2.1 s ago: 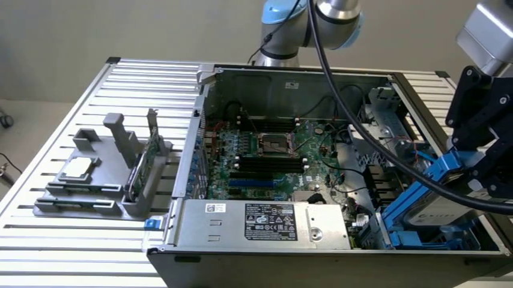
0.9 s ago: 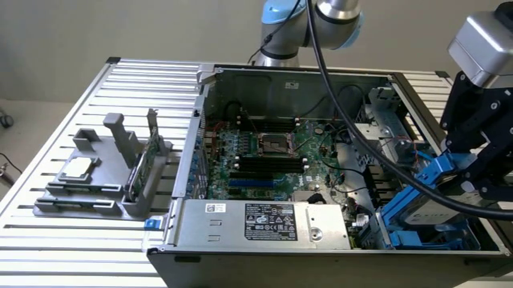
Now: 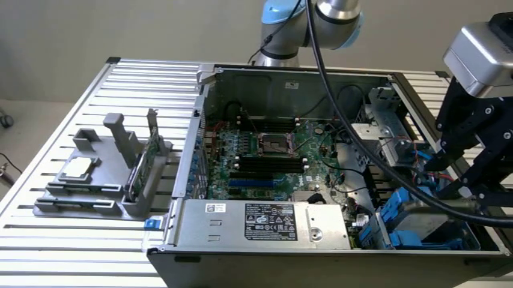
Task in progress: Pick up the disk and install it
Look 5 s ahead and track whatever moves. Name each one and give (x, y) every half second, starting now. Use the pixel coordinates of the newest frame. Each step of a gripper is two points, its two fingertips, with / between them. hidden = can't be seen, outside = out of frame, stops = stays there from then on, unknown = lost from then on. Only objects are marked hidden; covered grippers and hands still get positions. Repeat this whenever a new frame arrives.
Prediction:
hard disk in blue caddy: (418, 218) (417, 225) (416, 229) stops
gripper: (438, 174)/(451, 199) (437, 174)/(451, 200) (443, 174)/(457, 200) (446, 175)/(461, 201) (446, 185)/(454, 198) (443, 190)/(450, 202) (439, 193)/(446, 205) (434, 194)/(440, 206) (432, 196)/(438, 207) (430, 199)/(436, 210) (426, 202)/(433, 213)

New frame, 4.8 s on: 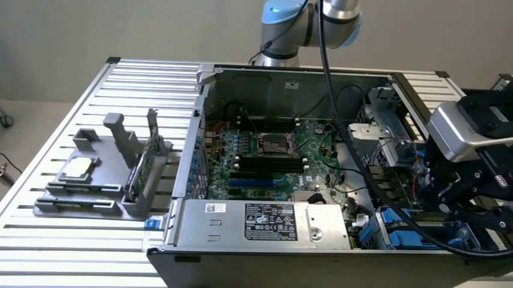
gripper: (428, 201)/(434, 212) (424, 204)/(430, 215) (421, 207)/(427, 218) (420, 208)/(425, 218) (419, 207)/(425, 218) (418, 207)/(423, 218) (417, 207)/(422, 218) (416, 206)/(421, 217) (423, 199)/(429, 210) (432, 190)/(438, 201) (436, 186)/(443, 197)

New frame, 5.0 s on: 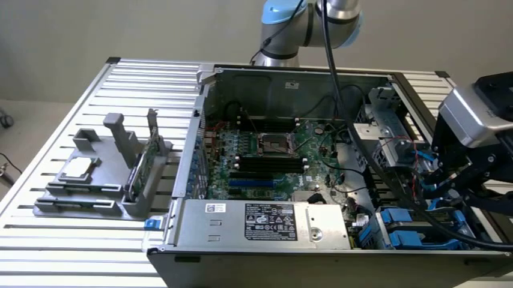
gripper: (436, 186)/(443, 197) (436, 186)/(443, 197) (436, 186)/(443, 197) (436, 186)/(443, 197) (436, 186)/(443, 197) (439, 186)/(445, 197) (442, 187)/(447, 198) (445, 188)/(449, 199) (448, 189)/(451, 200) stops

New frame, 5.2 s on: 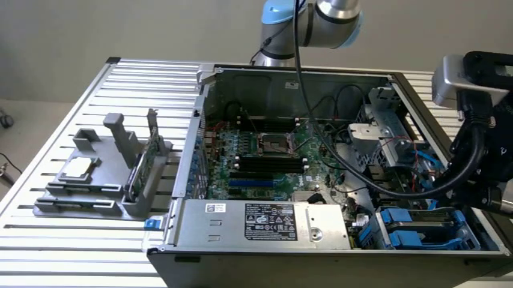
gripper: (444, 191)/(445, 202) (433, 191)/(432, 201) (432, 191)/(431, 201) (434, 191)/(431, 200) (436, 191)/(432, 200) (438, 192)/(433, 200) (440, 192)/(434, 200) (442, 193)/(435, 200) (444, 194)/(436, 200) (446, 195)/(438, 200) (449, 196)/(439, 200)

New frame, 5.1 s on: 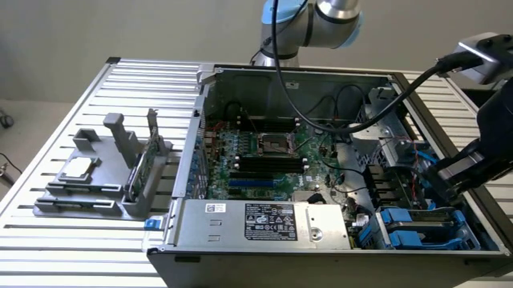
gripper: (449, 197)/(439, 201) (451, 198)/(440, 201) (453, 200)/(442, 202) (455, 201)/(443, 203) (457, 203)/(445, 203) (459, 205)/(446, 204) (461, 208)/(447, 206) (462, 210)/(448, 207) (465, 210)/(451, 207) (474, 211)/(460, 208) (478, 212)/(464, 208)

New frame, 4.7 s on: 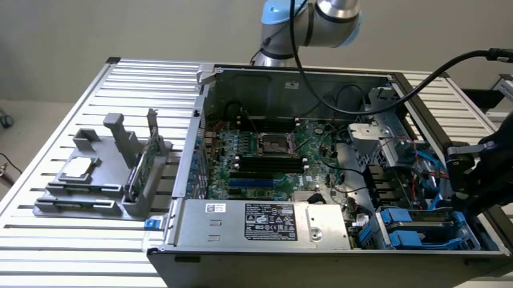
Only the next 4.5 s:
gripper: (477, 211)/(463, 208) (477, 212)/(463, 208) (476, 213)/(463, 209) (476, 215)/(462, 210) (476, 217)/(462, 211) (475, 218)/(462, 211) (472, 218)/(459, 211) (469, 216)/(456, 209) (466, 213)/(454, 205) (466, 211)/(454, 203)

